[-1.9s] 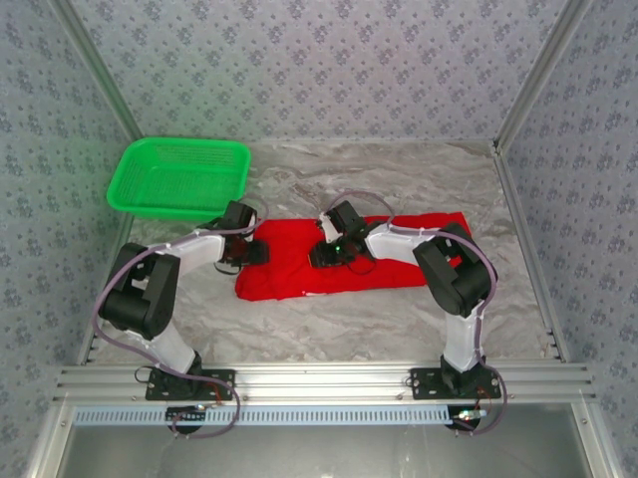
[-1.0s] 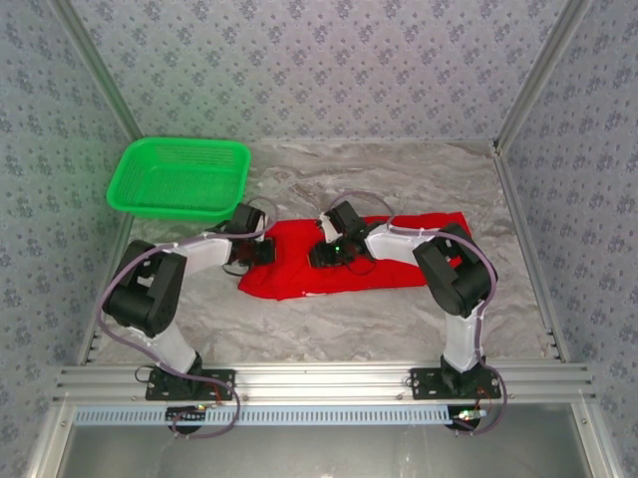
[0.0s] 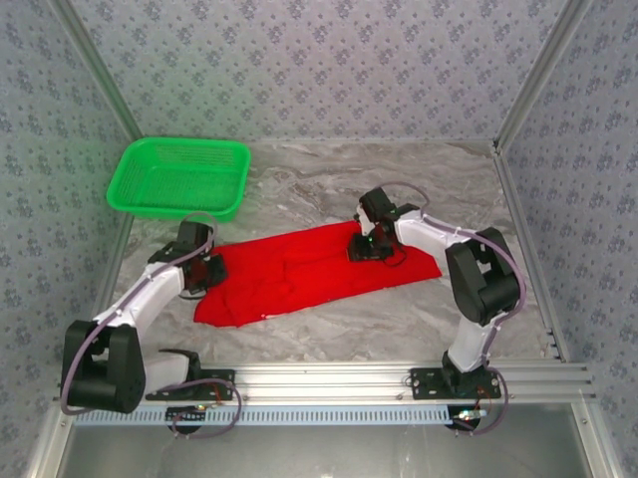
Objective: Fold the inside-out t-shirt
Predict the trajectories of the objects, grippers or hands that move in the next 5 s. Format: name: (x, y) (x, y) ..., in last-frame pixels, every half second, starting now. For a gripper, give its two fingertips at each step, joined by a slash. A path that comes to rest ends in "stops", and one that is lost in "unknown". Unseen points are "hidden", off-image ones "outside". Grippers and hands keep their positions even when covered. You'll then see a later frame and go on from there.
red t-shirt: (318, 270) (308, 270) (327, 269) (348, 267) (353, 266) (357, 266) (359, 267) stops
robot's left gripper: (217, 276)/(217, 276) (209, 264)/(209, 264) (263, 245)/(263, 245) (321, 240)/(321, 240) (340, 237)/(340, 237) (356, 242)/(356, 242) (368, 246)/(368, 246) (378, 250)/(378, 250) (393, 254)/(406, 251) (403, 240)/(426, 239) (315, 237)/(339, 235)
robot's right gripper: (352, 257)/(363, 257) (342, 281)/(352, 280) (367, 253)/(379, 253) (388, 246)/(400, 247) (392, 252)/(404, 253) (393, 255)/(406, 256) (398, 256)/(411, 258) (404, 258)/(418, 260) (418, 254)/(432, 257) (443, 243)/(458, 249) (369, 258)/(386, 257)

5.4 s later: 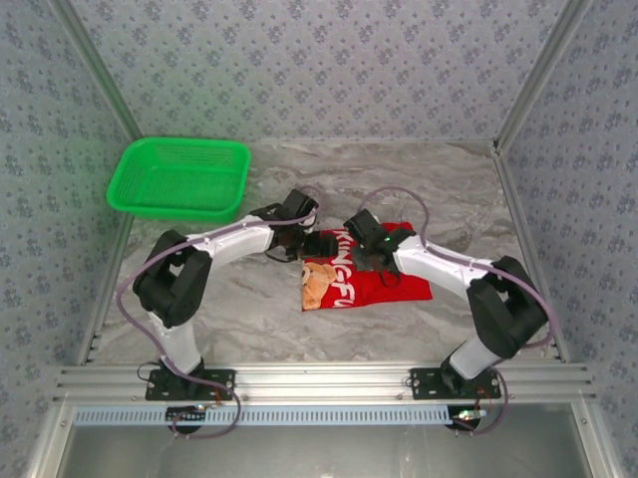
red t-shirt: (363, 266) (363, 266) (362, 266) (363, 266) (363, 267) (364, 268) (360, 270) (350, 281) stops
robot's left gripper: (311, 255)/(333, 253) (308, 262)/(330, 260) (309, 261)/(331, 260) (312, 262)/(334, 261) (314, 279)/(337, 281) (314, 248)/(338, 250) (309, 254)/(330, 255) (299, 293)/(322, 298) (299, 222)/(321, 221) (312, 226)/(330, 225) (325, 232)/(336, 231)
robot's right gripper: (361, 258)/(376, 255) (424, 272)/(439, 275) (398, 271)/(417, 274) (414, 277)/(424, 279) (425, 266)/(431, 268) (399, 249)/(417, 253) (395, 265)/(410, 270) (356, 231)/(373, 231) (391, 218)/(409, 223) (379, 231)/(396, 236) (372, 231)/(385, 236)

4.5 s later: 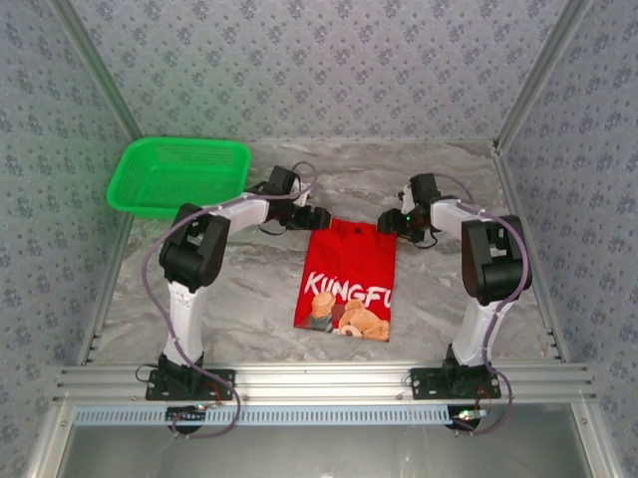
red t-shirt: (348, 281) (347, 282) (346, 282) (337, 255) (339, 164) (338, 254) (336, 245) (335, 237) (339, 228) (348, 221) (356, 213)
robot's left gripper: (312, 226)/(330, 225) (325, 232)/(336, 231) (327, 233)/(329, 233) (316, 209)/(317, 209) (307, 151)/(308, 151) (312, 263)/(313, 263) (305, 224)/(306, 224) (296, 209)/(309, 208) (281, 215)/(299, 213) (284, 240)/(295, 238) (275, 234)/(293, 230)
robot's right gripper: (379, 231)/(396, 236) (373, 231)/(385, 236) (369, 236)/(371, 237) (372, 205)/(373, 206) (376, 139)/(377, 139) (367, 244)/(368, 244) (361, 214)/(362, 215) (368, 213)/(379, 215) (365, 232)/(382, 238) (352, 236)/(365, 241) (365, 219)/(367, 220)

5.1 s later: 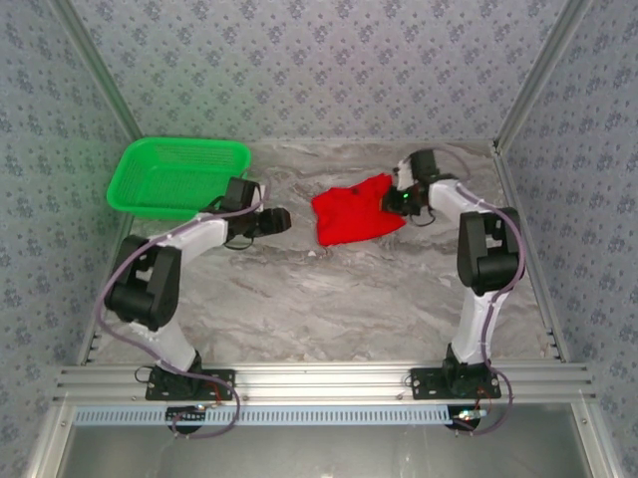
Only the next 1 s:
red t-shirt: (358, 211) (385, 200) (412, 188)
robot's left gripper: (269, 227)/(288, 223) (265, 225)/(284, 220) (229, 232)/(260, 227)
robot's right gripper: (383, 208)/(385, 208) (445, 179)/(449, 179) (438, 187)/(466, 186)

